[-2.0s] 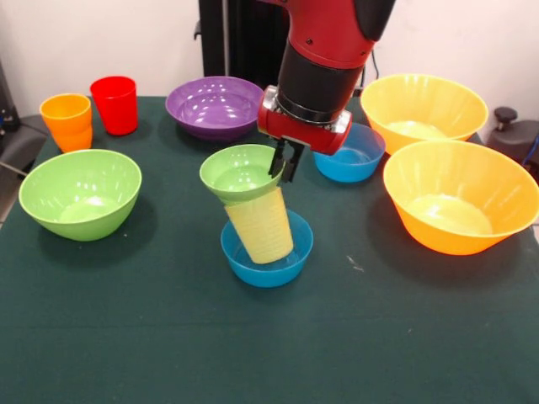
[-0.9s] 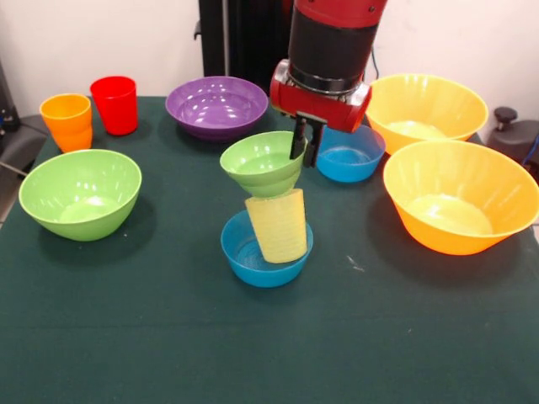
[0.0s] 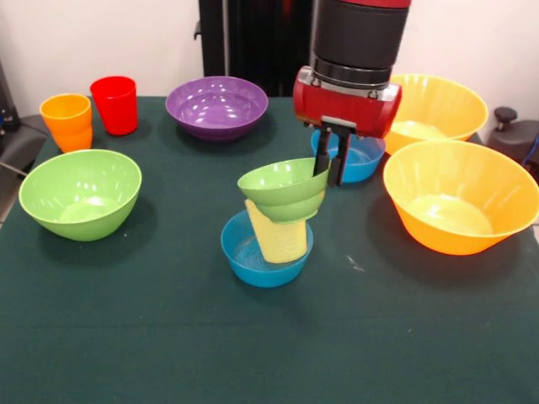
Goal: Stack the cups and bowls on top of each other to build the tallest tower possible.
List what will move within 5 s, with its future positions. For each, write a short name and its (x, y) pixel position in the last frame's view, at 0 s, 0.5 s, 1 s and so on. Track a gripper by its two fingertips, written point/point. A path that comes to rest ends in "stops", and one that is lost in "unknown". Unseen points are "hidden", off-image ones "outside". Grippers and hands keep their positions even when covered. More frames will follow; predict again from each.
small green bowl: (285, 189) (297, 172) (287, 157) (249, 120) (216, 119) (208, 131) (241, 155) (275, 164) (292, 163) (288, 161) (284, 163)
pale yellow cup: (278, 226) (272, 226) (267, 223) (266, 222) (266, 222) (266, 222) (266, 222) (269, 224) (274, 226) (281, 231) (283, 234)
gripper: (329, 184)/(329, 184) (339, 170)/(339, 170) (327, 155)/(327, 155) (283, 118)/(283, 118) (229, 107)/(229, 107) (236, 128)/(236, 128) (277, 149)/(277, 149) (310, 154)/(310, 154) (330, 152)/(330, 152) (325, 150)/(325, 150) (320, 154)/(320, 154)

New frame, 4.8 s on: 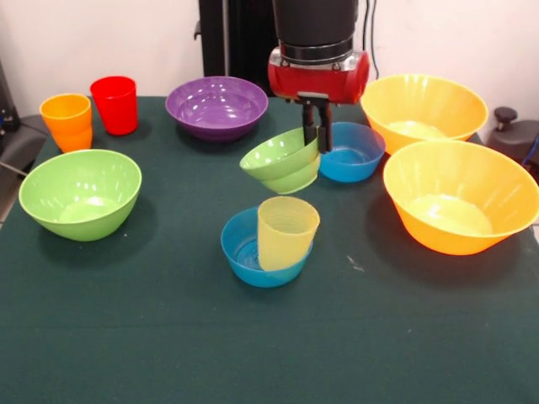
small green bowl: (283, 160) (284, 167) (282, 171) (257, 179) (230, 192) (226, 197) (232, 199) (236, 198) (234, 198) (235, 199) (247, 199)
pale yellow cup: (286, 233) (280, 235) (278, 236) stops
gripper: (320, 152)/(320, 152) (322, 160)/(322, 160) (321, 168)/(321, 168) (294, 177)/(294, 177) (269, 193)/(269, 193) (268, 204)/(268, 204) (274, 207)/(274, 207) (276, 205)/(276, 205) (274, 206)/(274, 206) (277, 207)/(277, 207) (292, 208)/(292, 208)

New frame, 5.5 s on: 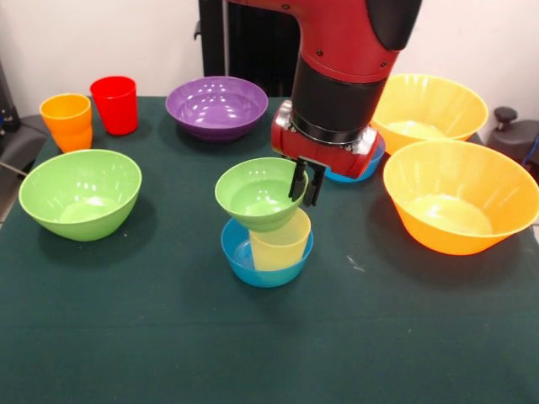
small green bowl: (262, 194) (264, 192) (269, 191) (275, 193) (280, 200) (287, 199) (281, 201) (278, 205) stops
gripper: (304, 204)/(304, 204) (305, 200)/(305, 200) (310, 202)/(310, 202) (318, 203)/(318, 203) (323, 205)/(323, 205) (330, 206)/(330, 206) (322, 207)/(322, 207) (316, 214)/(295, 205) (314, 220)/(282, 206) stops

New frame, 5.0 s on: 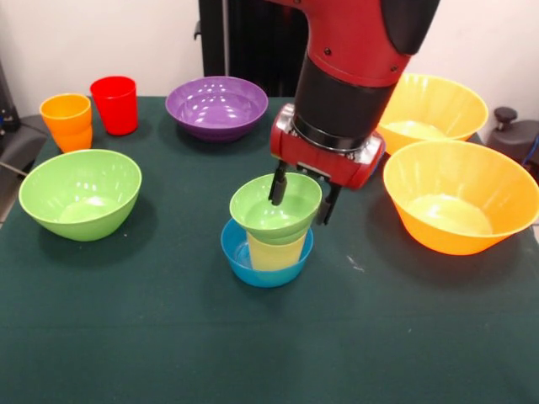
gripper: (316, 221)/(282, 207) (317, 193)/(279, 177) (328, 136)/(285, 120) (326, 66)/(280, 53) (306, 21)/(268, 10) (303, 10)/(270, 1) (278, 54)/(249, 45) (279, 68)/(251, 58) (275, 83)/(248, 74) (259, 115)/(232, 106) (263, 124)/(237, 115)

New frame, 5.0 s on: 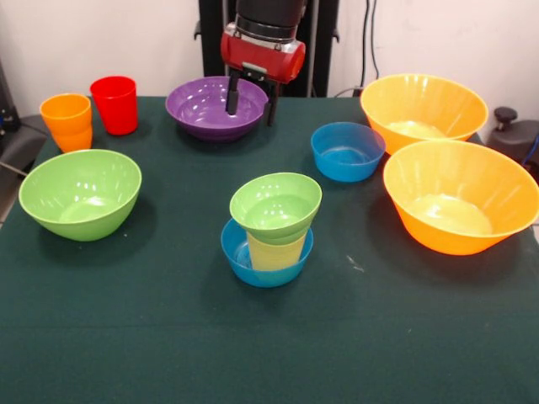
gripper: (264, 125)/(238, 116) (265, 128)/(240, 119) (267, 131)/(242, 123) (262, 133)/(238, 124) (255, 130)/(232, 121) (252, 126)/(229, 117) (253, 125)/(230, 116) (254, 123)/(232, 114) (255, 125)/(233, 116) (254, 133)/(232, 125) (247, 136)/(227, 128)

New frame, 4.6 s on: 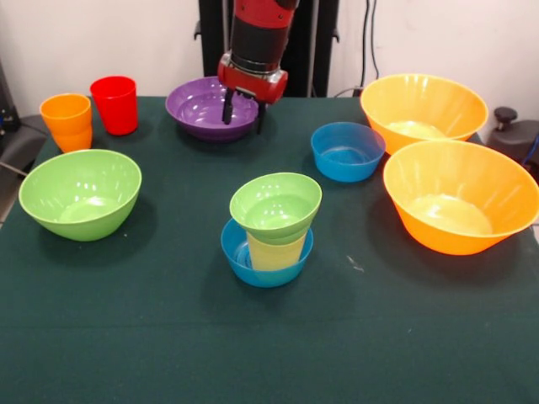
purple bowl: (216, 109) (213, 106) (211, 104) (205, 102) (202, 101) stops
gripper: (254, 134)/(232, 125) (247, 136)/(227, 128) (248, 135)/(228, 126) (241, 131)/(221, 122) (239, 129)/(219, 121) (233, 117)/(213, 107) (237, 88)/(216, 78) (260, 78)/(237, 67) (261, 90)/(239, 80) (259, 110)/(237, 101) (255, 118)/(234, 108)

